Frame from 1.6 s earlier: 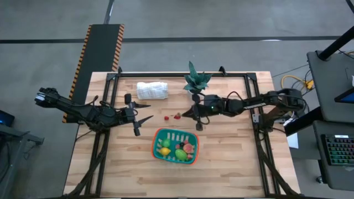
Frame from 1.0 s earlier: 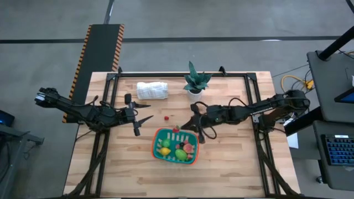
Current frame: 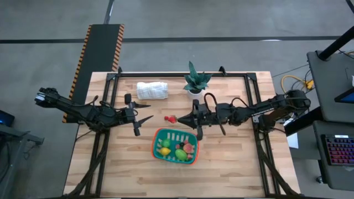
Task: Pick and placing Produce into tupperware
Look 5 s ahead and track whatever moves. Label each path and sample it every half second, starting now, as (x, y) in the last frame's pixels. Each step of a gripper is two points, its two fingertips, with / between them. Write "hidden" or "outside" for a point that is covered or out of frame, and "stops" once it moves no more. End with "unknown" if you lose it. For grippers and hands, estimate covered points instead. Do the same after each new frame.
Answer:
strawberry: (173, 119) (176, 120) (180, 121) (185, 134) (181, 137) (171, 132) (174, 120) (177, 135) (181, 161) (182, 166) (175, 156)
robot's right gripper: (178, 120)/(178, 120) (180, 117)/(180, 117) (185, 119)/(185, 119) (191, 129)/(191, 129) (190, 142)/(190, 142) (176, 133)/(176, 133) (180, 118)/(180, 118) (183, 134)/(183, 134) (185, 159)/(185, 159) (187, 163)/(187, 163) (179, 155)/(179, 155)

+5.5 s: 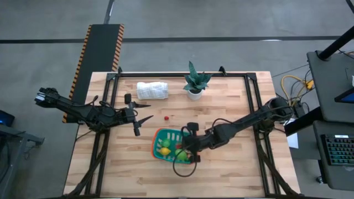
strawberry: (180, 146) (188, 143) stops
robot's left gripper: (150, 105)/(152, 114) (150, 105)/(152, 114) (150, 105)/(152, 114) (150, 105)/(152, 114) (150, 105)/(152, 114) (150, 107)/(153, 115) (150, 107)/(153, 115) (150, 106)/(152, 115) (150, 106)/(152, 114) (146, 94)/(150, 101) (140, 79)/(146, 84)
robot's right gripper: (182, 144)/(182, 144) (190, 140)/(190, 140) (190, 140)/(190, 139) (182, 143)/(183, 135) (180, 140)/(176, 127) (211, 121)/(209, 110) (222, 121)/(221, 112) (223, 111)/(224, 104) (223, 109)/(223, 109) (224, 109)/(224, 108) (234, 91)/(234, 91)

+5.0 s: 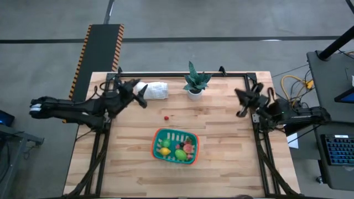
robot's left gripper: (140, 79)/(146, 84) (153, 98)/(157, 106) (165, 104)/(167, 113) (166, 108)/(167, 117) (168, 110)/(165, 120) (167, 114)/(163, 122) (169, 112)/(165, 120) (169, 112)/(165, 120) (168, 115)/(165, 120) (168, 116)/(167, 118) (168, 111)/(168, 113)
robot's right gripper: (234, 91)/(234, 91) (244, 80)/(244, 80) stops

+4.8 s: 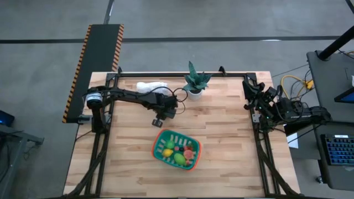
robot's left gripper: (167, 113)/(166, 116) (171, 107)/(171, 109) (172, 116)/(172, 119) (173, 133)/(173, 136) (178, 142)/(178, 144) (180, 141)/(178, 148) (188, 116)/(189, 123) (193, 88)/(194, 92) (147, 90)/(147, 90) (123, 91)/(123, 91) (129, 100)/(129, 100)
robot's right gripper: (242, 82)/(243, 82) (242, 82)/(243, 82) (242, 82)/(242, 82) (239, 84)/(239, 84) (239, 84)/(239, 84) (238, 86)/(238, 86) (238, 86)/(238, 86) (238, 86)/(238, 86) (238, 86)/(238, 86) (238, 86)/(238, 86) (233, 92)/(233, 92)

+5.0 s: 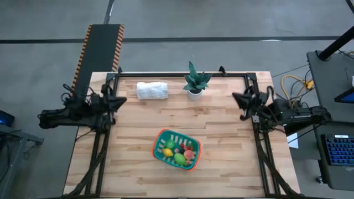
robot's left gripper: (129, 100)/(129, 100) (133, 108)/(133, 108) (135, 112)/(135, 112) (135, 113)/(135, 113) (139, 117)/(139, 117) stops
robot's right gripper: (233, 92)/(233, 92) (224, 114)/(224, 114) (221, 118)/(221, 118) (224, 114)/(224, 113) stops

